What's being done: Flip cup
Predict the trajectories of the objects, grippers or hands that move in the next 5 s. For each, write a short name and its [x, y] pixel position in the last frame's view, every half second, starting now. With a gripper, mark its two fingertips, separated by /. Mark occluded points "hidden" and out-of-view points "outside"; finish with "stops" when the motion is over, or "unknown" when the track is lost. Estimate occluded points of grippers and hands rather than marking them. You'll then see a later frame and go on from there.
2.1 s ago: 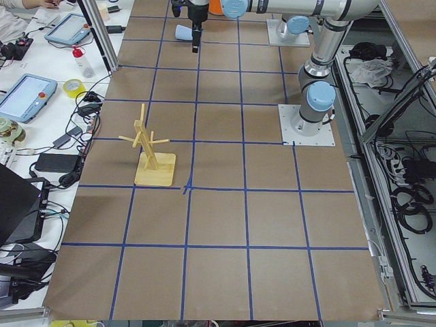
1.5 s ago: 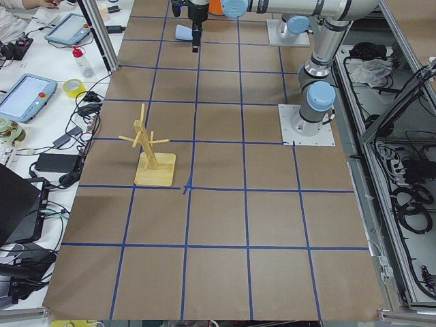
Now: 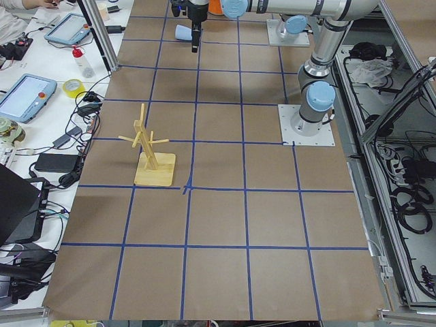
light blue cup: [184, 33] [184, 33] [184, 33] [183, 35] [182, 39] [183, 49] [185, 62] [187, 75] [187, 77] stops
robot's right gripper: [185, 16]/[188, 7] [182, 35]/[186, 27] [183, 39]/[186, 32] [182, 40]/[185, 33] [185, 46]/[182, 39] [189, 48]/[179, 43] [191, 57]/[177, 56] [193, 76]/[180, 76] [195, 78]/[180, 78] [191, 65]/[175, 62] [191, 34]/[176, 26]

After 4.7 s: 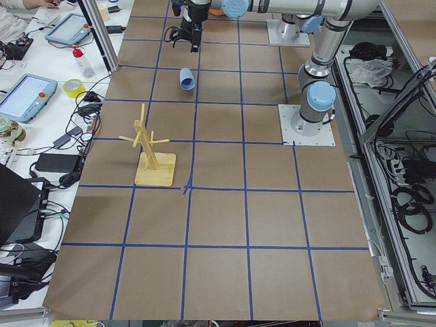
robot's left gripper: [195, 53]/[195, 40] [195, 52]/[195, 39] [195, 51]/[195, 38] [191, 50]/[192, 34] [188, 58]/[188, 39] [187, 62]/[185, 42] [189, 70]/[188, 51] [189, 77]/[190, 59] [190, 84]/[190, 67] stops
robot's right gripper: [190, 50]/[174, 46] [190, 24]/[177, 13] [197, 2]/outside outside outside outside outside outside stops

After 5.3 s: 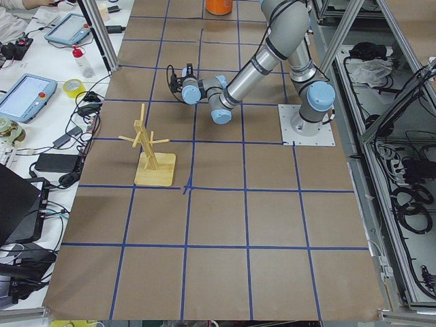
light blue cup: [189, 78] [187, 77] [184, 75] [180, 79] [175, 86] [171, 94] [167, 104] [165, 111] [167, 112] stops
robot's left gripper: [190, 82]/[190, 68] [189, 75]/[189, 66] [186, 68]/[185, 68] [173, 59]/[172, 58] [169, 71]/[168, 70] [172, 86]/[172, 86] [168, 99]/[169, 98] [169, 105]/[170, 104] [170, 107]/[171, 106] [167, 110]/[175, 99] [173, 92]/[178, 78]

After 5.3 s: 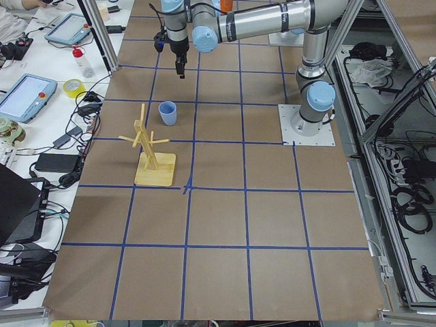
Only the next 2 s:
robot's left gripper: [183, 79]/[185, 65] [206, 50]/[204, 36] [210, 45]/[208, 32] [201, 47]/[200, 33] [201, 47]/[201, 33]

